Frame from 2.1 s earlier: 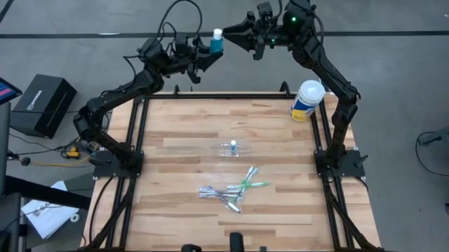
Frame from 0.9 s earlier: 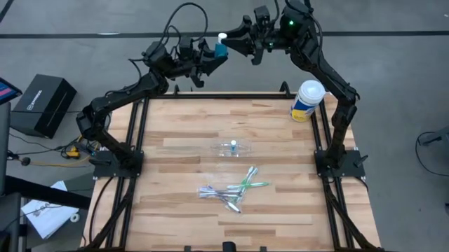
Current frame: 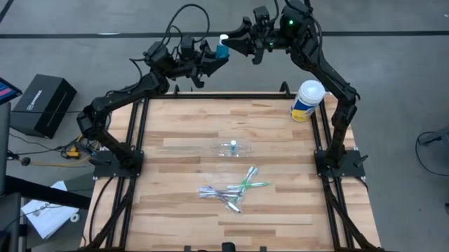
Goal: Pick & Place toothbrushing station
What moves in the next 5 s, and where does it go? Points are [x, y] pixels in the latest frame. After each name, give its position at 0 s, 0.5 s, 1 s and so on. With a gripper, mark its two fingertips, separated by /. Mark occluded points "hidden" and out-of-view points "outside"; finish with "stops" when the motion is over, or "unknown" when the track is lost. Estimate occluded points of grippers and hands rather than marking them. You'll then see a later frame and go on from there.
small blue bottle with white cap: [222, 48] [224, 50] [225, 49] [225, 52] [214, 78] [203, 105] [188, 113] stops
robot's left gripper: [228, 55]/[228, 58] [229, 56]/[228, 59] [228, 57]/[228, 60] [216, 45]/[215, 51] [203, 46]/[204, 51] [201, 53]/[203, 57] [202, 58]/[204, 62] [203, 59]/[205, 62] [190, 49]/[192, 52] [171, 66]/[171, 66] [176, 99]/[176, 101]
robot's right gripper: [222, 42]/[221, 38] [222, 43]/[221, 39] [222, 42]/[221, 40] [230, 32]/[230, 30] [228, 63]/[229, 60] [215, 78]/[215, 78] [216, 75]/[216, 74] [215, 75]/[215, 74] [216, 76]/[216, 75] [213, 77]/[213, 75] [212, 78]/[212, 77]

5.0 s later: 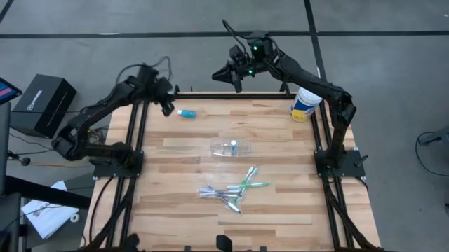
small blue bottle with white cap: [187, 113] [187, 113] [187, 113] [187, 113] [187, 113] [187, 114] [187, 115] [189, 114] [192, 93] [192, 50] [178, 34]
robot's left gripper: [176, 99]/[176, 101] [182, 110]/[184, 117] [182, 109]/[184, 117] [184, 102]/[187, 109] [188, 113]/[189, 120] [188, 108]/[188, 115] [189, 111]/[189, 118] [190, 115]/[190, 119] [199, 95]/[200, 96] [194, 48]/[194, 49] [184, 30]/[184, 31]
robot's right gripper: [212, 78]/[212, 77] [211, 83]/[211, 82] [210, 82]/[210, 80] [210, 82]/[210, 81] [209, 82]/[209, 80] [207, 87]/[207, 85] [207, 87]/[207, 86] [207, 87]/[206, 85] [207, 82]/[206, 80] [207, 72]/[206, 71] [207, 54]/[207, 52]

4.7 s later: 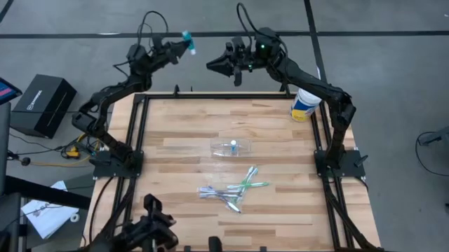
small blue bottle with white cap: [189, 42] [171, 29] [166, 26] [178, 38] [185, 50] [182, 51] [179, 52] [185, 55] [187, 58] [188, 59] [192, 65]
robot's left gripper: [191, 41]/[191, 41] [170, 20]/[169, 21] [162, 20]/[159, 20] [181, 37]/[177, 36] [188, 50]/[184, 48] [185, 51]/[181, 49] [183, 50]/[178, 48] [189, 58]/[185, 56] [190, 58]/[187, 56] [191, 60]/[187, 58] [196, 67]/[192, 64]
robot's right gripper: [207, 66]/[207, 64] [208, 44]/[209, 42] [208, 42]/[209, 39] [201, 48]/[201, 45] [194, 61]/[194, 59] [191, 63]/[192, 61] [189, 70]/[190, 68] [188, 73]/[189, 71] [187, 79]/[188, 73] [187, 81]/[188, 75] [187, 83]/[187, 78]

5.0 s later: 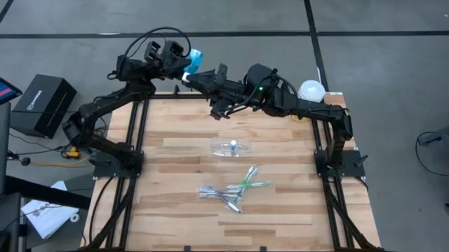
small blue bottle with white cap: [192, 65] [196, 72] [196, 72] [200, 67] [208, 55] [216, 43] [227, 47] [239, 55] [228, 70] [217, 84] [207, 99]
robot's left gripper: [196, 67]/[192, 64] [200, 74]/[197, 71] [201, 78]/[198, 74] [200, 71]/[193, 64] [190, 55]/[182, 49] [181, 42]/[174, 41] [180, 39]/[175, 40] [184, 43]/[179, 45] [193, 53]/[188, 56] [190, 52]/[186, 54] [187, 52]/[183, 54]
robot's right gripper: [187, 83]/[187, 78] [188, 87]/[188, 81] [188, 86]/[188, 83] [188, 83]/[188, 79] [191, 72]/[192, 68] [206, 46]/[209, 40] [226, 36]/[230, 31] [233, 46]/[237, 41] [230, 61]/[233, 57] [205, 63]/[207, 59] [207, 88]/[208, 86]

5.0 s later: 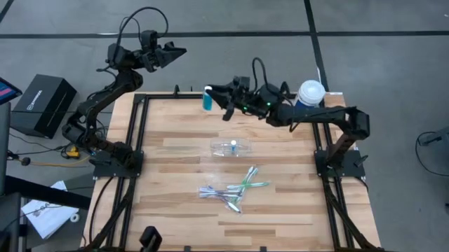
small blue bottle with white cap: [207, 99] [223, 112] [232, 122] [234, 129] [237, 136] [237, 141] [237, 143] [230, 141] [225, 140] stops
robot's left gripper: [187, 52]/[183, 54] [196, 60]/[192, 63] [208, 70]/[205, 75] [219, 85]/[218, 91] [224, 109]/[224, 113] [214, 105]/[216, 111] [207, 105]/[210, 110] stops
robot's right gripper: [207, 88]/[208, 86] [230, 102]/[231, 100] [226, 120]/[227, 117] [218, 131]/[219, 128] [231, 132]/[233, 129] [235, 136]/[236, 133] [235, 136]/[236, 133] [225, 138]/[226, 135] [222, 136]/[223, 133] stops

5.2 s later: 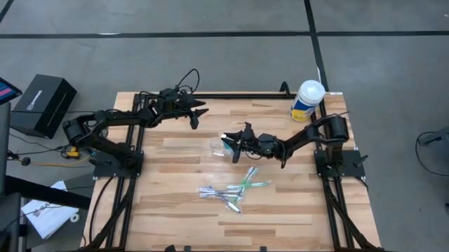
robot's left gripper: [207, 104]/[209, 109] [206, 103]/[209, 109] [206, 103]/[208, 109] [206, 104]/[208, 109] [206, 104]/[208, 110] [207, 105]/[209, 111] [196, 83]/[195, 89] [188, 88]/[185, 95] [194, 86]/[193, 92] [202, 92]/[201, 97] [202, 92]/[201, 97]
robot's right gripper: [222, 137]/[223, 134] [222, 136]/[223, 134] [221, 139]/[223, 136] [221, 140]/[223, 137] [221, 139]/[223, 134] [225, 127]/[228, 122] [238, 89]/[241, 84] [237, 66]/[241, 61] [238, 151]/[238, 145] [239, 177]/[238, 173] [232, 184]/[232, 179]

